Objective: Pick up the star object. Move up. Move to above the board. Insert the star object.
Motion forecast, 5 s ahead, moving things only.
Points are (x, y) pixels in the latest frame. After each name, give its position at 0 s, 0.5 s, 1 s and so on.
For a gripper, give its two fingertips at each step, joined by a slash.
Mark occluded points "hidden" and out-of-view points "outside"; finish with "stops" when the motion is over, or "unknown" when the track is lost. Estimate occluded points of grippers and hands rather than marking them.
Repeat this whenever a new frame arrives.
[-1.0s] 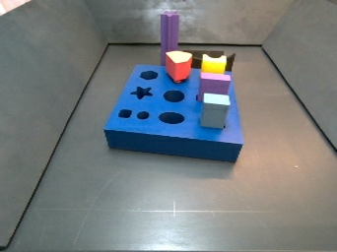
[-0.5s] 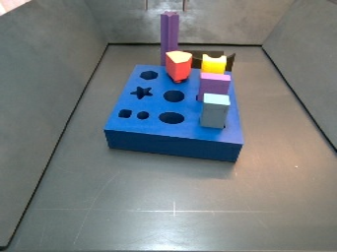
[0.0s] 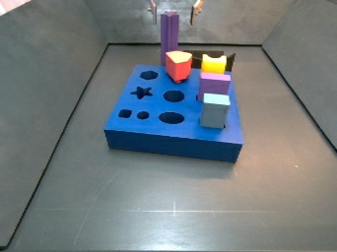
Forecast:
purple star peg: (170, 44) (173, 43) (174, 44) (169, 37) (161, 24) (154, 11) (137, 2) (139, 2) (150, 3) (145, 16) (140, 29)
gripper: (191, 25)/(159, 25) (183, 27)/(168, 26) (183, 28)/(168, 27) (184, 28)/(169, 27) (184, 9)/(169, 9) outside outside outside outside outside outside

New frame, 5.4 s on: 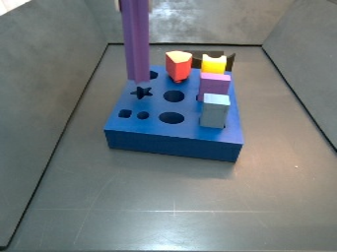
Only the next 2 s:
purple star peg: (136, 40) (138, 46) (139, 52) (141, 63) (143, 77)
gripper: (148, 13)/(125, 12) (151, 30)/(130, 29) (152, 31)/(130, 31) (151, 41)/(130, 42) (153, 59)/(133, 59)

